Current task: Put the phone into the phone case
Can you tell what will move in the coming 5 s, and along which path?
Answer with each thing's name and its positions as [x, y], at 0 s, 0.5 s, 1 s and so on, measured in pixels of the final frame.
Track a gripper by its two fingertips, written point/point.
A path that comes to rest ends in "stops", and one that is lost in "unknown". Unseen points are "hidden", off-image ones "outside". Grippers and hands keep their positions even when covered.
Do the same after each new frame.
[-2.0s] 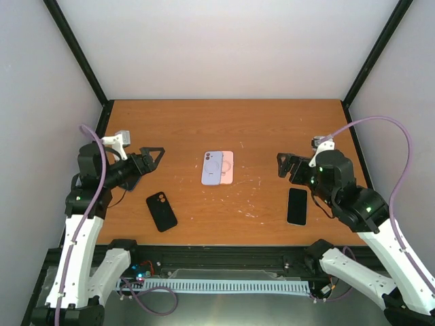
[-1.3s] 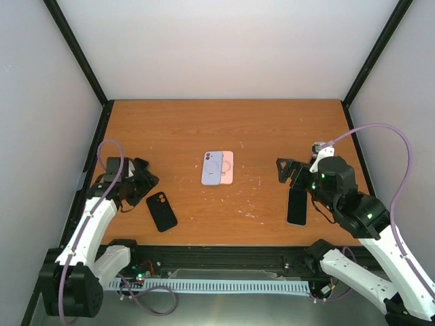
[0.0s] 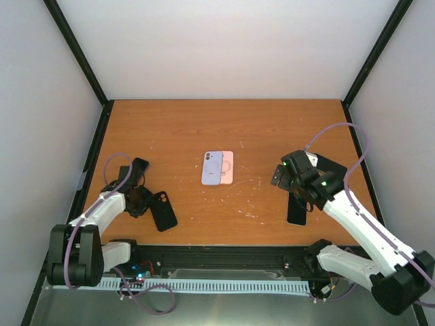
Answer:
black phone case: [162, 212] [176, 201] [196, 204] [204, 212] [206, 214] [206, 214] [207, 214] stops
white-edged phone: [297, 206] [297, 206] [297, 206] [282, 204] [279, 205] [277, 204] [272, 206] [263, 211] [245, 210] [218, 210] [207, 210]
robot's left gripper: [148, 205]/[150, 202] [161, 199]/[161, 198] [184, 196]/[184, 196] [194, 203]/[195, 202] [194, 204]/[203, 200] [189, 207]/[201, 202] [195, 207]/[206, 201] [196, 207]/[207, 199] [184, 201]/[196, 190] [182, 208]/[193, 197] [179, 207]/[190, 196]
robot's right gripper: [278, 174]/[304, 184] [292, 188]/[315, 201] [285, 194]/[307, 205] [272, 195]/[291, 203] [268, 199]/[287, 204] [266, 200]/[286, 203] [264, 200]/[283, 202] [253, 205]/[271, 207] [236, 204]/[253, 206] [206, 204]/[221, 206] [196, 206]/[212, 207]

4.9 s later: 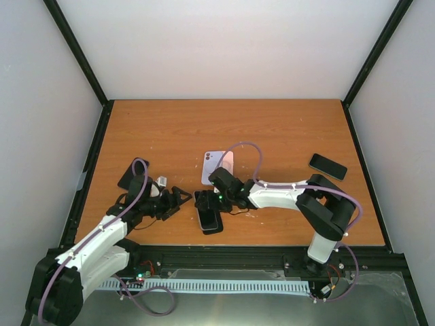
robot's left gripper: [179, 207]/[191, 196] [179, 208]/[190, 197] [179, 209]/[190, 198] [182, 210]/[191, 200] [191, 211]/[199, 203] [195, 213]/[201, 206] [198, 212]/[200, 210] [199, 210]/[202, 208] [199, 210]/[203, 207] [200, 210]/[201, 209] [200, 211]/[201, 210]
robot's right gripper: [196, 205]/[211, 207] [197, 207]/[213, 208] [198, 208]/[216, 209] [202, 207]/[217, 207] [215, 211]/[227, 211] [218, 216]/[225, 216] [215, 218]/[219, 219] [214, 217]/[218, 218] [214, 217]/[218, 218] [213, 216]/[218, 217] [214, 214]/[222, 216]

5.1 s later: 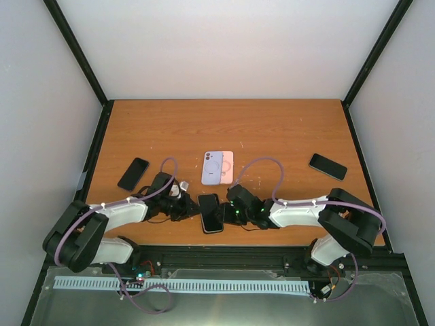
black phone case: [211, 214] [210, 214] [208, 213] [209, 212] [204, 213] [202, 213] [203, 214] [202, 210] stops
white-edged phone: [211, 213] [210, 213] [208, 212] [209, 211] [204, 212] [202, 213] [203, 214] [202, 210] stops
robot's left gripper: [201, 211]/[202, 210] [198, 211]/[201, 209] [197, 210]/[200, 209] [200, 209]/[202, 208] [196, 212]/[200, 209] [195, 214]/[199, 210] [195, 216]/[200, 211] [192, 211]/[202, 202] [195, 196]/[196, 194] [192, 194]/[187, 196] [189, 194]/[187, 194]
robot's right gripper: [214, 214]/[222, 216] [213, 213]/[221, 214] [211, 213]/[218, 215] [212, 211]/[219, 213] [207, 210]/[213, 213] [204, 210]/[209, 213] [207, 213]/[209, 214] [208, 210]/[209, 211] [208, 204]/[208, 205] stops

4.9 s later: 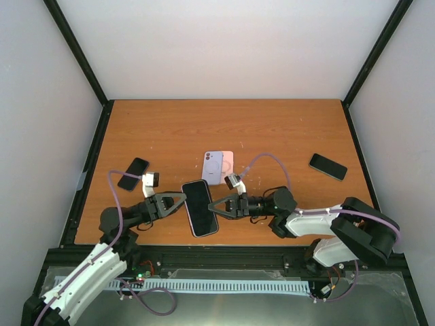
black phone case: [200, 209] [200, 206] [200, 206] [202, 206] [205, 202] [207, 191] [212, 188] [209, 191] [210, 192] [212, 190] [209, 183]
white-edged phone: [200, 209] [200, 206] [200, 206] [202, 206] [205, 202] [207, 191] [212, 188] [209, 191] [210, 192] [212, 190] [209, 183]
robot's left gripper: [190, 194]/[186, 195] [193, 190]/[191, 190] [193, 190]/[192, 190] [194, 191]/[194, 191] [196, 191]/[197, 189] [198, 199]/[198, 197] [198, 200]/[198, 200] [199, 200]/[200, 198] [202, 195]/[202, 194] [203, 192]/[204, 192] [201, 185]/[202, 184]
robot's right gripper: [208, 207]/[208, 208] [208, 207]/[207, 208] [208, 207]/[207, 208] [208, 208]/[208, 208] [210, 203]/[210, 203] [212, 192]/[212, 192] [216, 188]/[217, 189] [215, 192]/[215, 193] [213, 193]/[215, 194] [216, 191]/[217, 192] [215, 200]/[217, 203]

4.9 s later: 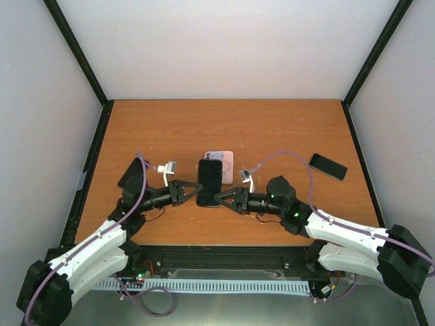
black phone case: [209, 183] [209, 181] [209, 183] [208, 186] [205, 188] [190, 180] [177, 172] [181, 173] stops
white-edged phone: [209, 183] [209, 181] [209, 183] [208, 186] [205, 188] [190, 180] [177, 172] [181, 173] stops
robot's left gripper: [202, 187]/[202, 186] [201, 182]/[201, 182] [201, 185]/[201, 185] [201, 190]/[201, 189] [200, 192]/[201, 191] [182, 177]/[183, 176] [171, 173]/[172, 172] [172, 176]/[177, 171] [157, 176]/[172, 163] [121, 160]/[137, 144] [118, 165]/[133, 148]
robot's right gripper: [215, 197]/[218, 200] [216, 201]/[217, 201] [217, 198]/[219, 201] [216, 199]/[216, 200] [216, 199]/[220, 202] [223, 196]/[232, 201] [228, 198]/[239, 202] [230, 199]/[242, 203] [231, 198]/[245, 202] stops

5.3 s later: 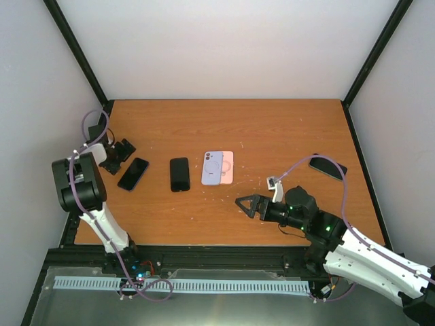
blue-edged phone: [133, 175] [142, 177] [150, 175] [150, 175] [150, 175] [150, 175] [151, 177] [165, 191] [183, 207] [199, 213] [203, 215]
robot's left gripper: [120, 167]/[134, 150] [133, 181]/[145, 164] [134, 183]/[148, 168] [131, 185]/[146, 167] [138, 179]/[153, 162] [139, 179]/[153, 163] [140, 180]/[153, 167] [150, 192]/[165, 180] [174, 204]/[190, 193] [192, 211]/[208, 202] [194, 211]/[210, 201]
robot's right gripper: [237, 200]/[251, 203] [236, 201]/[251, 204] [234, 202]/[249, 205] [233, 201]/[248, 204] [234, 201]/[250, 203] [235, 201]/[250, 204] [236, 201]/[251, 204] [232, 205]/[247, 208] [215, 212]/[225, 212] [207, 213]/[213, 213] [210, 217]/[211, 217]

